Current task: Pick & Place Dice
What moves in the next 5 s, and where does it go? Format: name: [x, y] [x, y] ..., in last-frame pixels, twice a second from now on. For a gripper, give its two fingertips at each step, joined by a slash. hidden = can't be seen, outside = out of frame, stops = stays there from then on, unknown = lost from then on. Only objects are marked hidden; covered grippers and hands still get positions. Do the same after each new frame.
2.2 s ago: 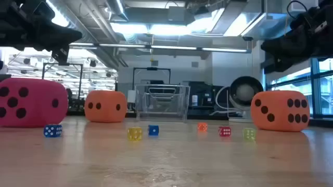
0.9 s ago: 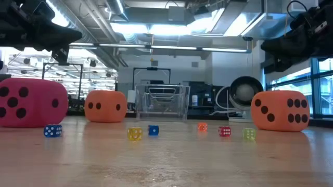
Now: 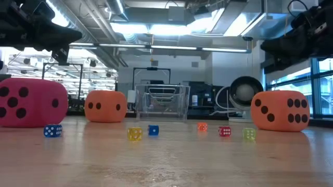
robot's left gripper: [80, 41]/[80, 41] [80, 41]/[80, 41] [80, 41]/[80, 41] [80, 41]/[80, 41] [83, 37]/[83, 37] [87, 31]/[86, 30] [88, 37]/[86, 26] [89, 41]/[85, 21] [89, 43]/[85, 23] [89, 38]/[85, 13] [88, 44]/[89, 24]
robot's right gripper: [263, 45]/[261, 47] [258, 44]/[257, 49] [256, 39]/[255, 58] [267, 3]/[259, 30] outside/[264, 20] outside/[264, 20] outside/[263, 22] outside/[263, 22] outside/[262, 23] [260, 24]/[258, 48] [263, 40]/[272, 60]

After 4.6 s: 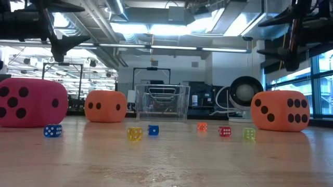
large orange foam die: [280, 111] [280, 111] [280, 111] [280, 111] [280, 111] [277, 111] [274, 111] [268, 106] [240, 64] [199, 21] [176, 46]
robot's left gripper: [89, 40]/[86, 15] [87, 46]/[89, 26] stops
robot's right gripper: [258, 27]/[257, 52] [265, 43]/[275, 61] [267, 67]/[281, 80] [274, 70]/[287, 83] [281, 88]/[295, 102] [278, 100]/[292, 114] [278, 101]/[287, 112] [273, 93]/[280, 105] [242, 46]/[245, 64] [207, 0]/[210, 14] [176, 43]/[179, 44]

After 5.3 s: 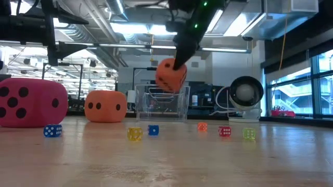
large orange foam die: [171, 75] [171, 94] [171, 94] [173, 103] stops
large orange foam die: [106, 106] [106, 106] [106, 106] [106, 106] [106, 106] [106, 106] [106, 106] [106, 106] [107, 106] [114, 105] [115, 104]
robot's left gripper: [86, 47]/[89, 26] [86, 47]/[89, 26] [86, 47]/[89, 26] [86, 47]/[89, 26] [86, 47]/[89, 26] [86, 47]/[88, 25] [86, 48]/[89, 26] [88, 62]/[103, 51] [100, 93]/[117, 81] [94, 113]/[113, 105] [96, 116]/[109, 110]
robot's right gripper: [175, 70]/[178, 68] [175, 90]/[176, 86] [176, 90]/[177, 86] [179, 92]/[178, 86] [175, 60]/[177, 60] [204, 36]/[208, 43] [237, 18]/[239, 31] [239, 23]/[244, 34] stops

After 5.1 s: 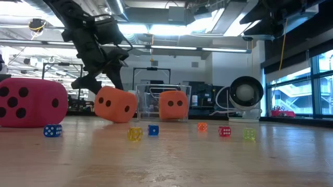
large orange foam die: [116, 104] [113, 105] [106, 104] [126, 87] [146, 70] [158, 72] [162, 85] [161, 101] [157, 104] stops
robot's left gripper: [96, 115]/[109, 110] [102, 108]/[114, 101] [99, 98]/[110, 92] [112, 76]/[121, 67] [136, 57]/[142, 46] [149, 67]/[156, 64] [160, 75]/[163, 80] [163, 90]/[164, 97] [157, 94]/[158, 101] [160, 92]/[160, 99] [158, 94]/[157, 101]
robot's right gripper: [240, 23]/[244, 34] [240, 25]/[245, 35] [241, 27]/[245, 36] [241, 27]/[245, 36] [241, 27]/[245, 36] [241, 27]/[245, 36] [241, 27]/[245, 36] [242, 29]/[246, 38] stops

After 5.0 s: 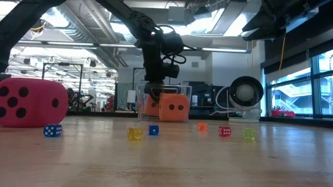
large pink foam die: [30, 102] [30, 102] [30, 102] [30, 102] [30, 102] [30, 102] [30, 102] [30, 102] [30, 102] [34, 102] [50, 103]
robot's left gripper: [158, 94]/[157, 101] [159, 95]/[158, 102] [155, 96]/[154, 104] [155, 95]/[154, 104] [151, 71]/[155, 77] [116, 48]/[127, 43] [70, 32]/[85, 26] [29, 64]/[49, 58] [11, 79]/[36, 72] [18, 98]/[46, 86] [32, 112]/[60, 95]

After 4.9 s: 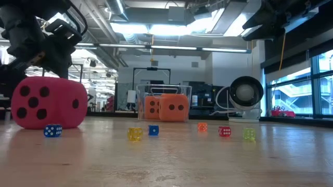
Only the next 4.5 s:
large pink foam die: [49, 103] [53, 102] [57, 103] [69, 96] [104, 64] [128, 48] [144, 53] [158, 69] [162, 82] [159, 83]
robot's left gripper: [33, 109]/[61, 92] [34, 114]/[56, 102] [46, 112]/[62, 101] [64, 92]/[78, 77] [92, 66]/[101, 49] [122, 40]/[126, 25] [139, 42]/[145, 32] [150, 64]/[157, 60] [154, 77]/[161, 75] [149, 80]/[156, 79]

